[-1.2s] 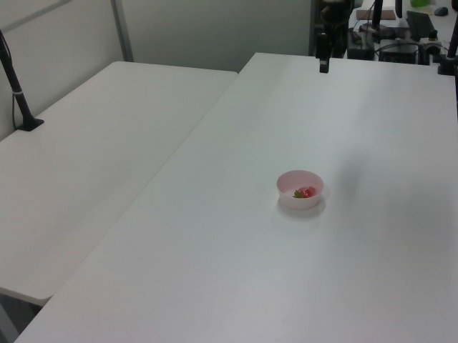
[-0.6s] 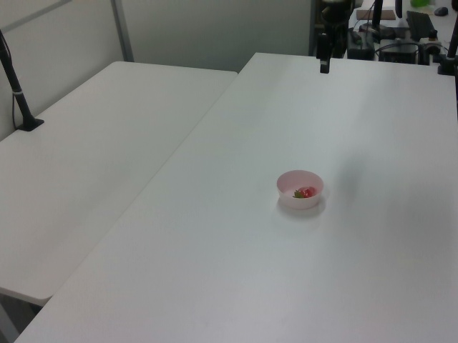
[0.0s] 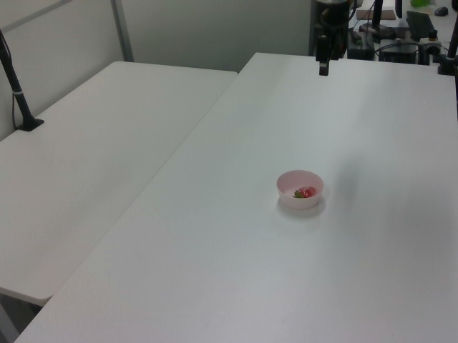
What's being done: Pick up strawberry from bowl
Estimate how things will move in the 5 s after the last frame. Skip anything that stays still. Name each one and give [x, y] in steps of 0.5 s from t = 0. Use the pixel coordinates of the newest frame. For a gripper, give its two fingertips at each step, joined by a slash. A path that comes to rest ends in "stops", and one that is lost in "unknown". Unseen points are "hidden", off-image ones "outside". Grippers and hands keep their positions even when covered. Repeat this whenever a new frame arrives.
gripper: [334, 61]/[324, 75] [320, 94]/[316, 111] [307, 140]/[306, 158] [302, 167]/[301, 185] [299, 182]/[300, 200] [302, 186]/[303, 205] [302, 189]/[302, 200] [299, 184]/[299, 194] [299, 182]/[299, 192] [304, 176]/[314, 195] [307, 184]/[313, 193]

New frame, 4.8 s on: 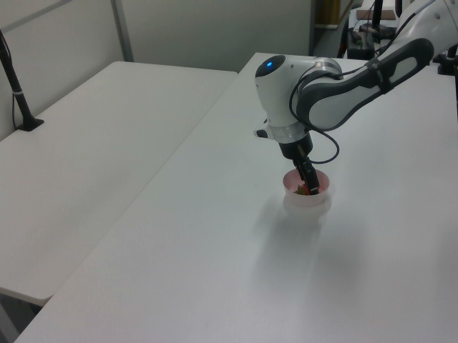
red strawberry: [308, 189] [308, 189] [307, 189] [308, 189] [307, 189] [307, 188] [305, 172] [308, 144] [320, 130] [325, 124] [323, 126]
gripper: [305, 180]/[314, 195] [307, 183]/[311, 190] [302, 170]/[305, 176] [304, 168]/[312, 182] [302, 180]/[312, 197] [305, 187]/[311, 196] [301, 180]/[307, 188] [303, 127]/[306, 135] [328, 104]/[328, 111] [326, 121]/[327, 130] [322, 77]/[314, 92]

